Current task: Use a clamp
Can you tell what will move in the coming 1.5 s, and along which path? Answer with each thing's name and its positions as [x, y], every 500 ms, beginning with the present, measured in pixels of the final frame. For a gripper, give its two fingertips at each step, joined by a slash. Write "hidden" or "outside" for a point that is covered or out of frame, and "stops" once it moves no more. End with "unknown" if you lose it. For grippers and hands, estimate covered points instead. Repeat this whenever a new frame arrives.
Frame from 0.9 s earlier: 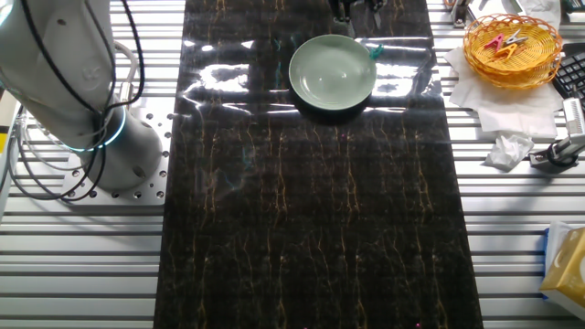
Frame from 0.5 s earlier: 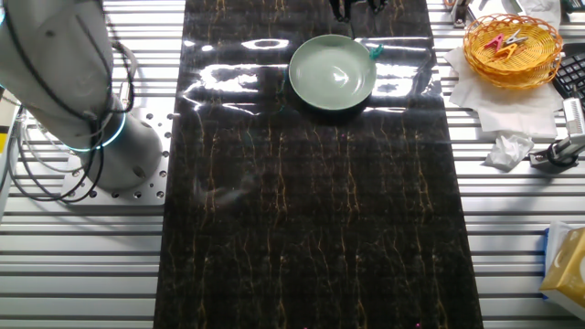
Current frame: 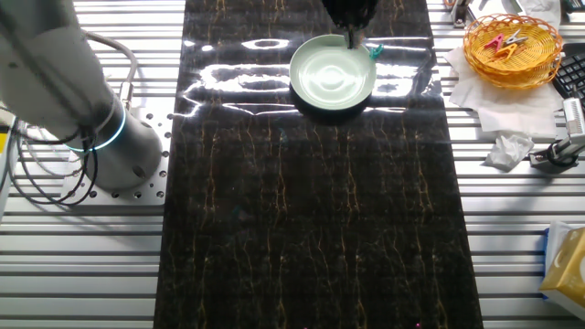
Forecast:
gripper: [348, 49]/[358, 49] [345, 66]/[345, 66] [347, 84]/[347, 84] [348, 92]/[348, 92]

